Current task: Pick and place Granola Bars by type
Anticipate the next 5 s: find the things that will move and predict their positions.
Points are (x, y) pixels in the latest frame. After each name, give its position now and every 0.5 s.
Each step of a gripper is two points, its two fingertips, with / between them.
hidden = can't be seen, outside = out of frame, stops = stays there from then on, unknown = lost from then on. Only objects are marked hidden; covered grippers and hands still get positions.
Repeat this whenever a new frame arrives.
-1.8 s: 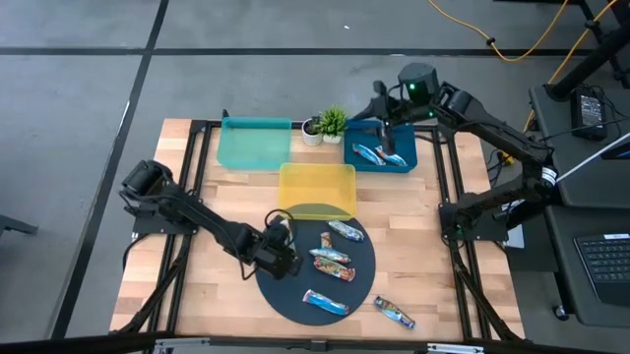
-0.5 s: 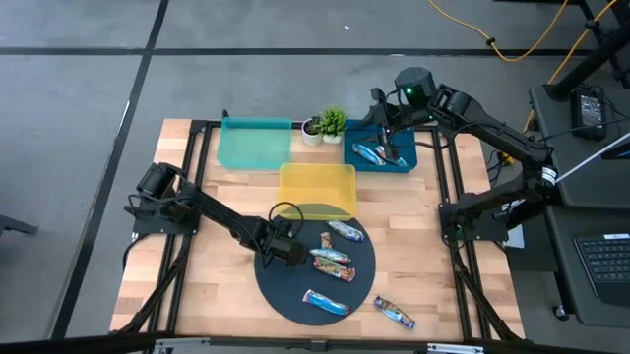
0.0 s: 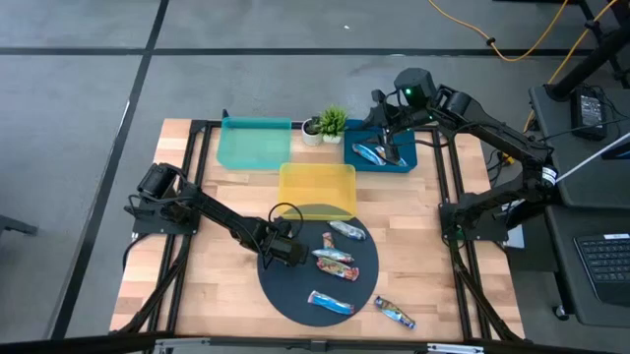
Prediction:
light blue granola bar: hidden hidden hidden (289, 202) (299, 166) (307, 146) (310, 140) (313, 140) (315, 141) (324, 140) (358, 131)
robot's left gripper: (287, 252)/(294, 253) (293, 263)/(295, 264) (288, 261)/(290, 263) (290, 218)/(291, 220) (299, 175)/(300, 176) (307, 158)/(308, 159) (308, 152)/(309, 154) (311, 154)/(312, 156) (312, 156)/(315, 164) (303, 151)/(310, 165) (299, 156)/(306, 168)
robot's right gripper: (356, 142)/(354, 132) (358, 144)/(356, 134) (357, 144)/(356, 134) (351, 152)/(347, 142) (341, 150)/(336, 138) (321, 142)/(313, 122) (312, 143)/(303, 125) (310, 137)/(305, 128) (308, 134)/(307, 131) (315, 126)/(313, 123) (348, 124)/(347, 121)

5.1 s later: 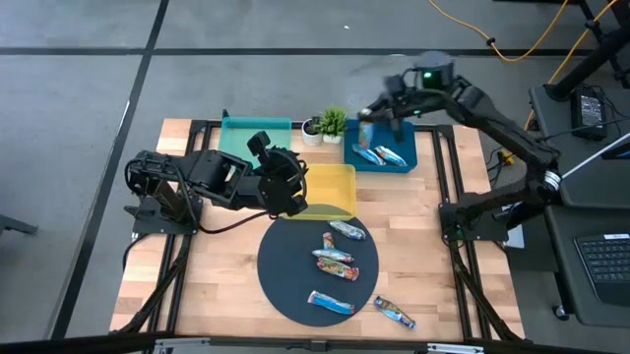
light blue granola bar: (365, 130) (374, 126) (383, 123) (388, 122) (382, 130) (377, 136) (373, 139) stops
robot's left gripper: (299, 155)/(306, 168) (299, 147)/(307, 158) (300, 146)/(308, 157) (301, 146)/(309, 158) (301, 145)/(309, 157) (301, 145)/(309, 157) (300, 146)/(308, 157) (300, 145)/(308, 156) (281, 138)/(290, 148) (266, 153)/(275, 161) (279, 164)/(285, 174)
robot's right gripper: (358, 119)/(358, 115) (406, 88)/(408, 85) (393, 99)/(395, 97) (377, 110)/(378, 108) (369, 126)/(369, 123) (365, 132)/(366, 129) (368, 136)/(368, 130) (373, 126)/(374, 121) (381, 114)/(382, 109) (390, 129)/(391, 126) (403, 180)/(402, 177)

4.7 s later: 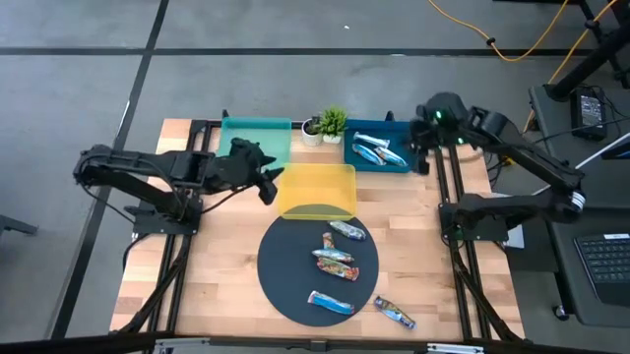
robot's left gripper: (277, 160)/(284, 169) (280, 165)/(285, 176) (283, 175)/(286, 186) (284, 180)/(286, 192) stops
robot's right gripper: (396, 147)/(397, 144) (401, 195)/(400, 192) (378, 226)/(377, 223) (364, 239)/(364, 236) (358, 240)/(359, 235) (353, 245)/(361, 230) (352, 237)/(361, 223) (356, 240)/(365, 226) (356, 241)/(363, 231) (359, 237)/(360, 235) (366, 245)/(367, 244)

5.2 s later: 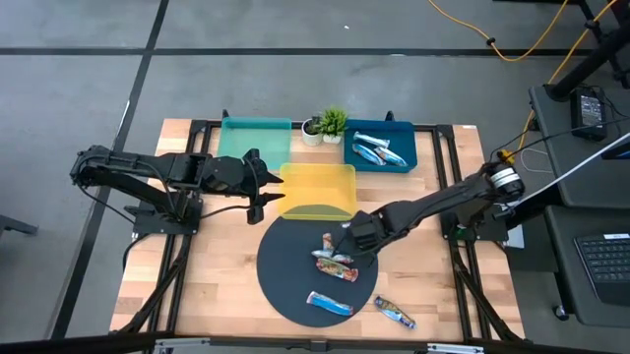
silver and dark blue granola bar: (357, 230) (354, 213) (350, 195) (344, 174) (326, 185) (317, 191) (310, 196) (307, 198) stops
robot's right gripper: (370, 243)/(372, 241) (376, 234)/(377, 232) (368, 216)/(369, 214) (359, 184)/(360, 183) (338, 195)/(338, 194) (329, 197)/(329, 195) (321, 203)/(321, 201) (319, 204)/(319, 200) (323, 205)/(325, 197) (347, 185)/(350, 177) (383, 222)/(385, 212)

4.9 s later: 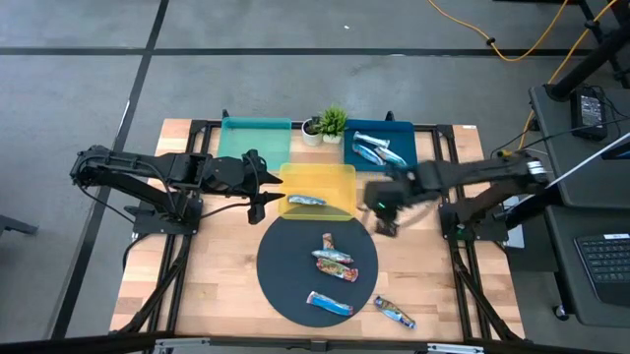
dark blue and yellow granola bar: (395, 313) (395, 313) (395, 313) (395, 313) (395, 312) (395, 312) (395, 309) (389, 297) (379, 278) (366, 252) (356, 218)
robot's right gripper: (376, 211)/(377, 201) (399, 260)/(399, 250) (399, 318)/(397, 307) (402, 329)/(408, 315) (400, 322)/(413, 304) (399, 321)/(411, 305) (404, 314)/(409, 307) (400, 314)/(403, 311) (387, 280)/(390, 277) (381, 262)/(383, 258) (366, 222)/(367, 218)

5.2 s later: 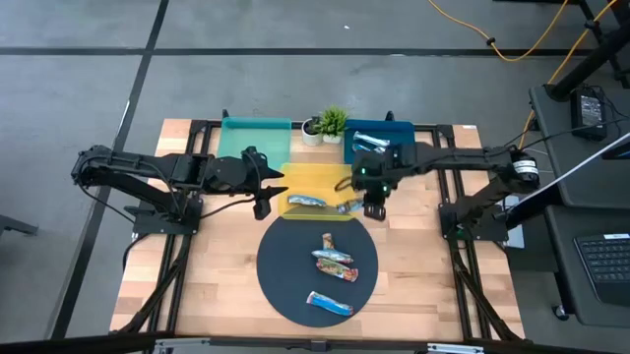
dark blue and yellow granola bar: (354, 205) (341, 161) (331, 166) (316, 182) (315, 185) stops
robot's left gripper: (285, 177)/(288, 188) (283, 169)/(287, 180) (282, 167)/(287, 178) (282, 168)/(287, 178) (282, 170)/(287, 181) (283, 171)/(287, 182) (283, 172)/(287, 181) (287, 189)/(291, 199) (303, 219)/(302, 229) (309, 223)/(307, 233) (310, 239)/(309, 251)
robot's right gripper: (364, 207)/(365, 203) (351, 164)/(352, 160) (340, 169)/(341, 165) (327, 182)/(327, 179) (325, 187)/(326, 183) (325, 187)/(326, 183) (326, 184)/(328, 174) (341, 170)/(344, 159) (360, 192)/(364, 182) (360, 209)/(363, 198) (361, 214)/(362, 202)

